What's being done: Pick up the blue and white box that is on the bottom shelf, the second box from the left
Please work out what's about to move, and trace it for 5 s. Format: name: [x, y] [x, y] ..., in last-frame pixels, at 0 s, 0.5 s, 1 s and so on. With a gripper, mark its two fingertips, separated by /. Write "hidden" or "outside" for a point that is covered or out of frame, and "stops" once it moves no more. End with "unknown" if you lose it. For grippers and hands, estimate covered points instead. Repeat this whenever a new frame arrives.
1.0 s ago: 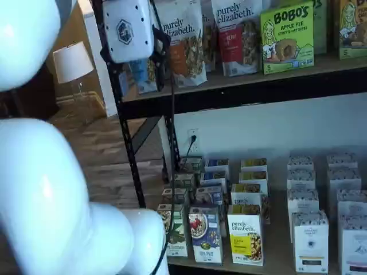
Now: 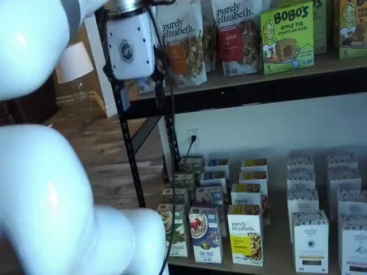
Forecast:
gripper: [127, 106]/[159, 103] [136, 127]/[166, 124] [143, 148]/[172, 146] [149, 171]/[176, 171] [156, 184]/[182, 185] [161, 190]/[186, 190] [166, 194]/[190, 193] [171, 197]/[194, 197] [178, 201]/[200, 201] [183, 205]/[204, 206] [184, 204]/[205, 204]

